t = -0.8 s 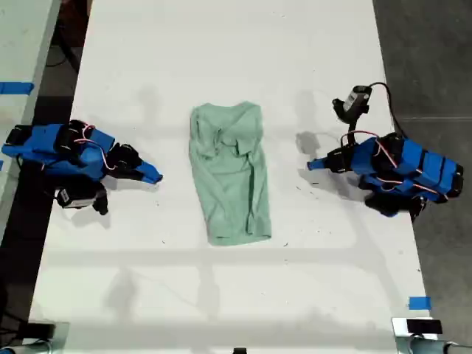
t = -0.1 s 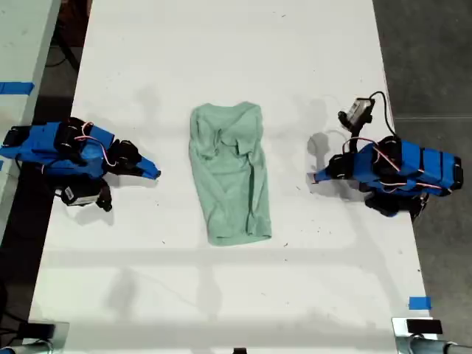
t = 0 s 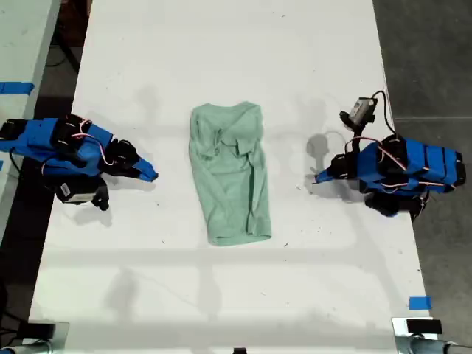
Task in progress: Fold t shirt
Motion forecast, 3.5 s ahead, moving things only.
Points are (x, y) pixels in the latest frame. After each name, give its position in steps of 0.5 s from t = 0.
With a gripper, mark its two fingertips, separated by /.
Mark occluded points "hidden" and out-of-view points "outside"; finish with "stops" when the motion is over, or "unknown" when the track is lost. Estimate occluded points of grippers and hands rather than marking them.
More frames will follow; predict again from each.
light green t-shirt: (230, 173) (230, 173) (230, 173) (230, 173) (229, 176) (228, 145) stops
robot's left gripper: (153, 181)/(153, 181) (173, 210)/(186, 210) (194, 235)/(205, 234) (211, 238)/(220, 238) (217, 236)/(217, 236) (207, 145)/(207, 145) (189, 129)/(196, 127) (162, 124)/(169, 121)
robot's right gripper: (323, 180)/(323, 180) (310, 204)/(292, 207) (287, 215)/(268, 218) (274, 219)/(258, 221) (262, 219)/(262, 219) (253, 137)/(253, 137) (263, 124)/(252, 124) (300, 124)/(278, 121)

